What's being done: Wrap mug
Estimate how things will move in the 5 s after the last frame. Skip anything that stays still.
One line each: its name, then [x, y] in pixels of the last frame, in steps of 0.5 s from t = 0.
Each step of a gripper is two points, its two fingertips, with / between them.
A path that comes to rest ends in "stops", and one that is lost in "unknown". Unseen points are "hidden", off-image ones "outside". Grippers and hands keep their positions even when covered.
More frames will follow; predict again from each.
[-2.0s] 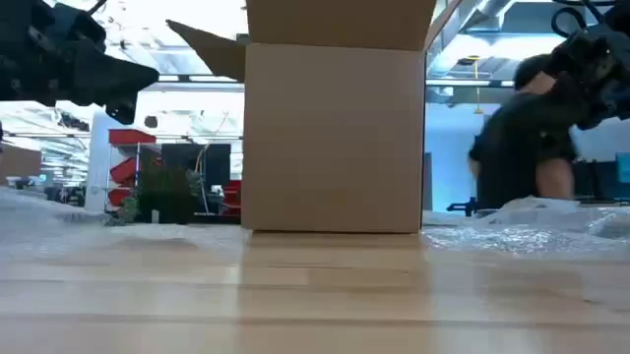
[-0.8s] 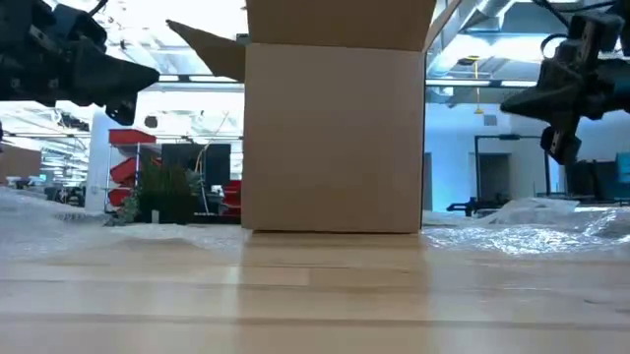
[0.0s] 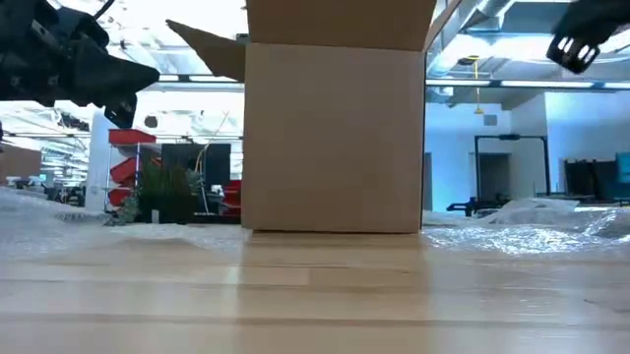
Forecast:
red mug with white handle: hidden hidden hidden [530, 34] [448, 16] [391, 46] [344, 88] [297, 131] [282, 150] [267, 160] [264, 161]
clear bubble wrap sheet: [541, 231] [541, 231] [541, 231] [517, 174] [469, 147] [445, 162] [429, 187] [413, 211] [420, 208] stops
right gripper: outside outside outside outside outside outside outside [290, 88]/[310, 79] [287, 104]/[308, 96] [283, 93]/[308, 94] [308, 83]/[336, 97]

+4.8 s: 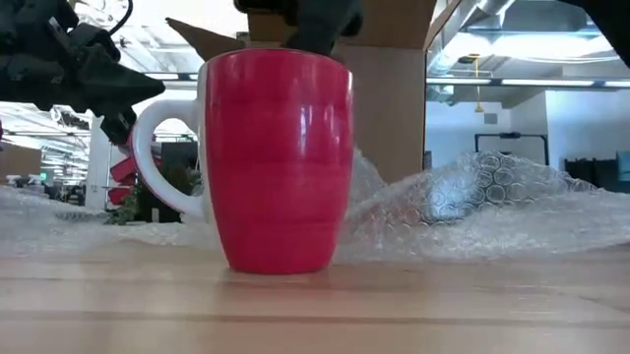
red mug with white handle: [264, 161] [264, 161] [264, 161] [264, 161] [264, 161] [264, 161] [264, 161] [276, 161] [293, 161] stops
clear bubble wrap sheet: [423, 209] [423, 210] [423, 211] [423, 211] [426, 214] [431, 216] [433, 216] [455, 220] [487, 228] stops
right gripper: [281, 61]/[307, 77] [350, 115]/[379, 127] [420, 170]/[452, 177] [492, 186]/[552, 194] [452, 201]/[494, 208] [463, 214]/[480, 218] [546, 220]/[564, 224] [586, 228]/[605, 232] outside [515, 179]/[509, 183] [488, 184]/[508, 178]

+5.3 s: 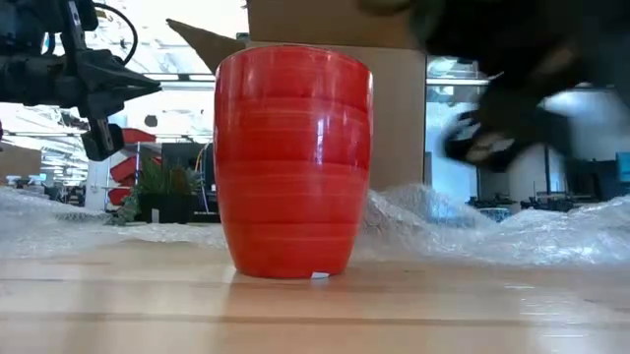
red mug with white handle: [293, 161] [293, 161] [293, 161] [293, 161] [293, 161] [293, 161] [299, 158] [322, 99] [434, 57] [530, 137] [414, 157]
clear bubble wrap sheet: [489, 229] [489, 230] [494, 224] [512, 205] [513, 220] [517, 236] [517, 237] [515, 246] [512, 259] [471, 269] [364, 259]
right gripper: [571, 157]/[628, 133] [457, 134]/[459, 137] [448, 193]/[477, 190] [551, 147]/[594, 155] [610, 143]/[625, 148] outside [318, 74]/[327, 88] [317, 126]/[307, 137] outside [533, 111]/[537, 120] [392, 136]/[383, 144]

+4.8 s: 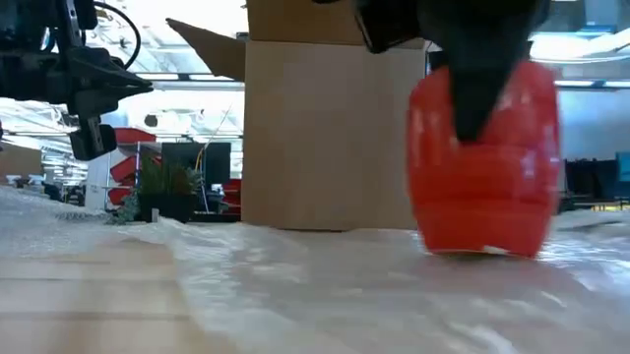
red mug with white handle: [484, 157] [363, 157] [414, 157] [418, 179] [418, 179] [418, 179] [422, 179] [446, 181] stops
clear bubble wrap sheet: [418, 280] [319, 243] [310, 263] [310, 265] [310, 265] [310, 265] [316, 265] [365, 261] [378, 252] stops
left gripper: [153, 83]/[153, 89] [153, 84]/[153, 90] [153, 84]/[153, 91] [153, 86]/[154, 92] [153, 87]/[154, 93] [156, 89]/[156, 96] [163, 93]/[163, 99] stops
right gripper: [472, 132]/[466, 142] [333, 140]/[323, 146] [394, 144]/[387, 152] [404, 158]/[401, 167] [475, 35]/[483, 41] [519, 176]/[515, 182] [515, 235]/[520, 241] [550, 186]/[556, 190] [595, 139]/[600, 143] [534, 53]/[565, 41] [487, 106]/[537, 89]

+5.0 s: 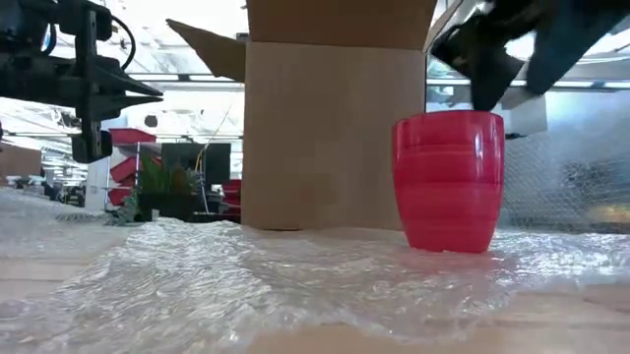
red mug with white handle: [448, 181] [454, 154] [478, 183] [477, 184] [477, 184] [477, 184] [483, 183] [499, 180] [481, 184] [481, 184] [475, 183]
clear bubble wrap sheet: [379, 251] [379, 253] [369, 267] [366, 267] [366, 267] [366, 267] [369, 269] [380, 274] [388, 262] [408, 231] [408, 216]
right gripper: [483, 112]/[534, 94] [474, 122]/[480, 129] [492, 153]/[500, 161] [482, 150]/[489, 158] [501, 57]/[504, 61] [537, 141]/[563, 140] [567, 217]/[593, 230] [608, 211]/[615, 216] [591, 144]/[596, 148] [541, 33]/[546, 36] outside

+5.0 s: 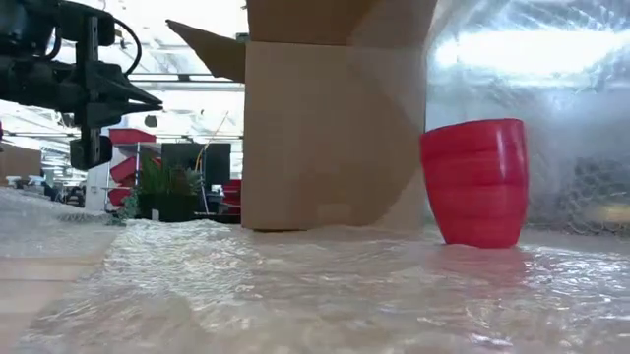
clear bubble wrap sheet: [408, 216] [399, 211] [394, 226] [394, 214] [394, 239] [394, 246] [394, 246] [394, 246] [394, 241] [394, 234] [392, 234]
right gripper: outside outside [389, 84]/[396, 88] outside outside outside [393, 110]/[464, 73] [401, 151]/[465, 145] [413, 130]/[419, 137] [366, 93]/[372, 99] [333, 107]/[340, 108]

